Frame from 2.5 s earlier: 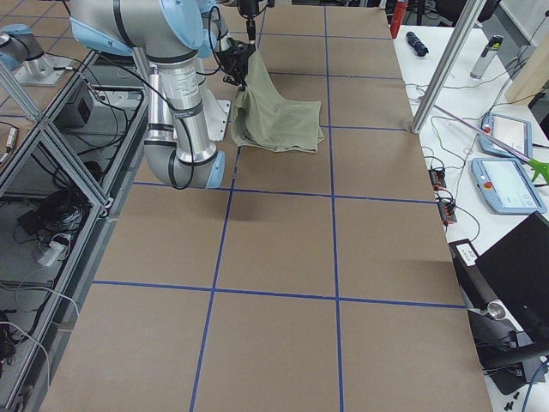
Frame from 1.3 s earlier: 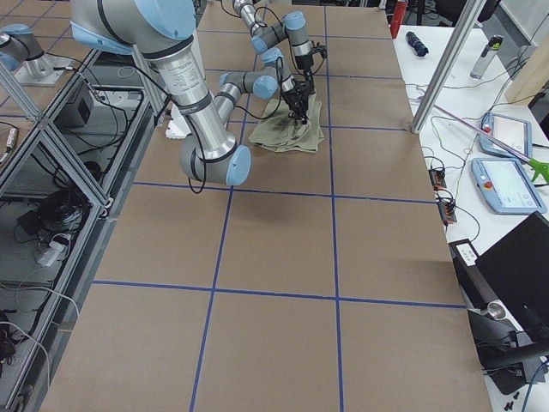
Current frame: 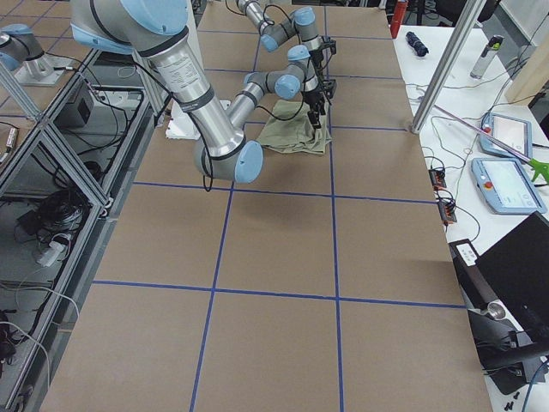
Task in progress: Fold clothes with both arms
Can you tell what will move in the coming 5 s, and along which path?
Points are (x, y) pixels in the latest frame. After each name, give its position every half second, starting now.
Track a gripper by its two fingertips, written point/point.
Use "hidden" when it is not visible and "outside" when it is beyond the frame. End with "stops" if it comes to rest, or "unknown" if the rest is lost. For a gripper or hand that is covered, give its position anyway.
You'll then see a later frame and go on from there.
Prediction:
robot's right gripper: (322, 115)/(318, 128) (303, 117)/(300, 130) (312, 129)/(310, 141) (345, 139)/(344, 149) (344, 123)/(343, 135) (327, 128)/(324, 139) (325, 132)/(323, 140) (323, 133)/(321, 139) (320, 136)/(320, 136) (328, 138)/(328, 138) (337, 146)/(337, 146)

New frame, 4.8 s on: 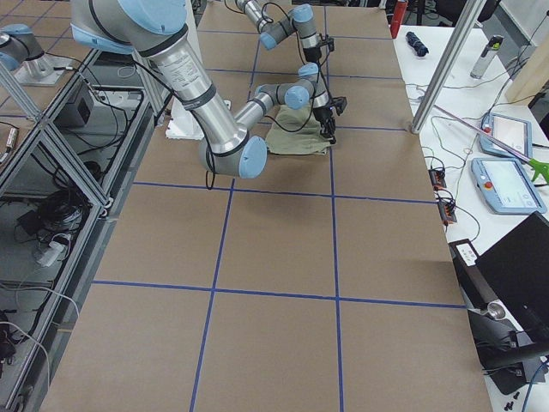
robot's left gripper: (320, 80)/(320, 88) (320, 81)/(320, 88) (312, 91)/(314, 98) (314, 104)/(316, 108) (316, 108)/(317, 111) (316, 109)/(317, 111) (317, 109)/(317, 109) (319, 99)/(319, 99) (318, 98)/(318, 99) (320, 74)/(319, 81) (322, 29)/(316, 39)
robot's right gripper: (334, 143)/(333, 144) (340, 138)/(338, 142) (347, 116)/(346, 128) (347, 114)/(348, 128) (346, 117)/(347, 130) (346, 117)/(347, 131) (346, 117)/(347, 131) (345, 118)/(346, 131) (344, 119)/(345, 133) (346, 121)/(348, 135) (363, 143)/(372, 158)

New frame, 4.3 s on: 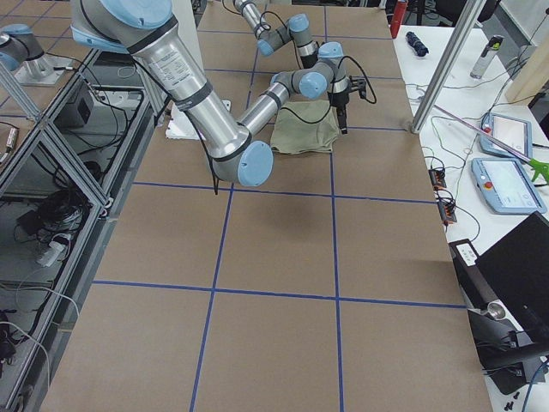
robot's left gripper: (320, 85)/(319, 91) (320, 44)/(316, 53) outside/(317, 5) outside outside stops
robot's right gripper: (344, 120)/(345, 134) (356, 131)/(362, 146) (369, 175)/(381, 196) (328, 229)/(337, 255) (311, 241)/(315, 270) (310, 241)/(313, 271) (308, 244)/(311, 274) stops

